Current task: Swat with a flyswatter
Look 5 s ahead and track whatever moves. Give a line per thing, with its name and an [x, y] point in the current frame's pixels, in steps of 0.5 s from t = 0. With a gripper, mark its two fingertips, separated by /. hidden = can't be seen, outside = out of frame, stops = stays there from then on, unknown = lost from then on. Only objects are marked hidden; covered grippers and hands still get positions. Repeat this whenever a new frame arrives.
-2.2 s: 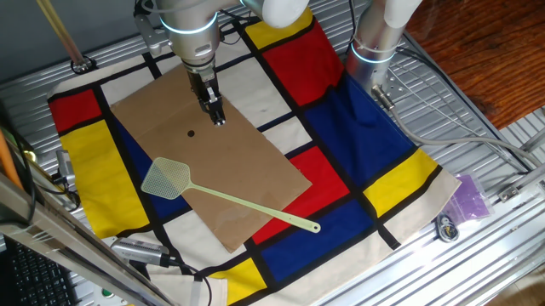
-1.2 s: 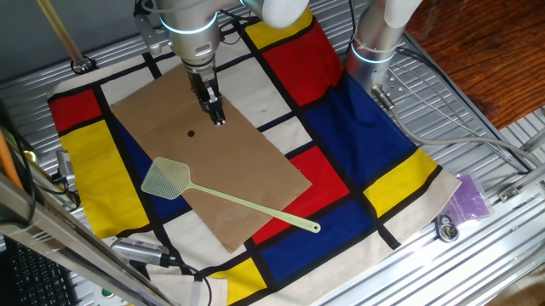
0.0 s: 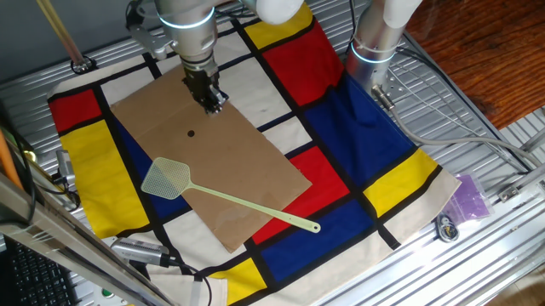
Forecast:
gripper: [215, 116]/[207, 110] [211, 114]/[211, 114] [206, 128]/[206, 128] [207, 127]/[207, 127] [204, 127]/[204, 127] [204, 128]/[204, 128] [209, 132]/[209, 132] [236, 159]/[236, 159] [255, 185]/[255, 185] [263, 191]/[256, 194] [260, 192]/[259, 193]

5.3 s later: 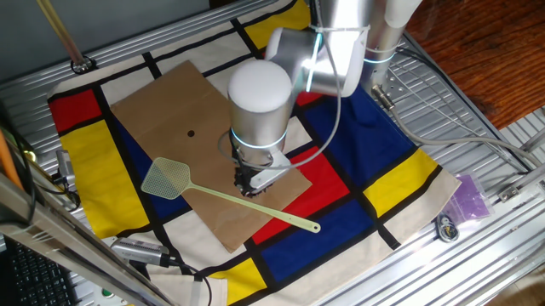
gripper: [263, 190]/[257, 194] [263, 190]/[257, 195] [275, 196]/[266, 204] [290, 200]/[279, 210] [291, 203]/[281, 214] [292, 206]/[283, 217] stops

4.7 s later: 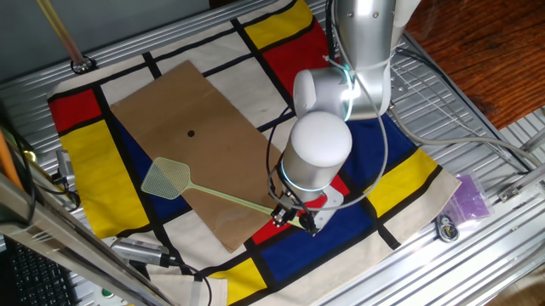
light green flyswatter: [221, 195] [221, 195] [221, 195] [221, 195] [221, 195] [221, 195] [222, 194] [230, 181] [232, 173] [231, 167] [231, 163]
gripper: [292, 208]/[283, 219] [292, 208]/[283, 219] [292, 208]/[283, 220] [291, 208]/[282, 219] [288, 210]/[279, 221] [287, 210]/[278, 221] [286, 212]/[278, 221] [285, 213]/[281, 217] [287, 210]/[283, 214] [285, 202]/[281, 206] [281, 201]/[276, 205]

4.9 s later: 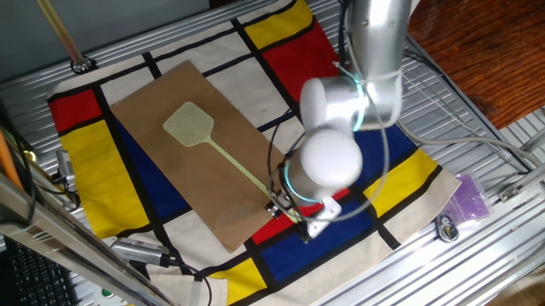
gripper: [283, 201]/[278, 205] [280, 204]/[275, 207] [279, 206]/[274, 209] [278, 208]/[273, 211] stops

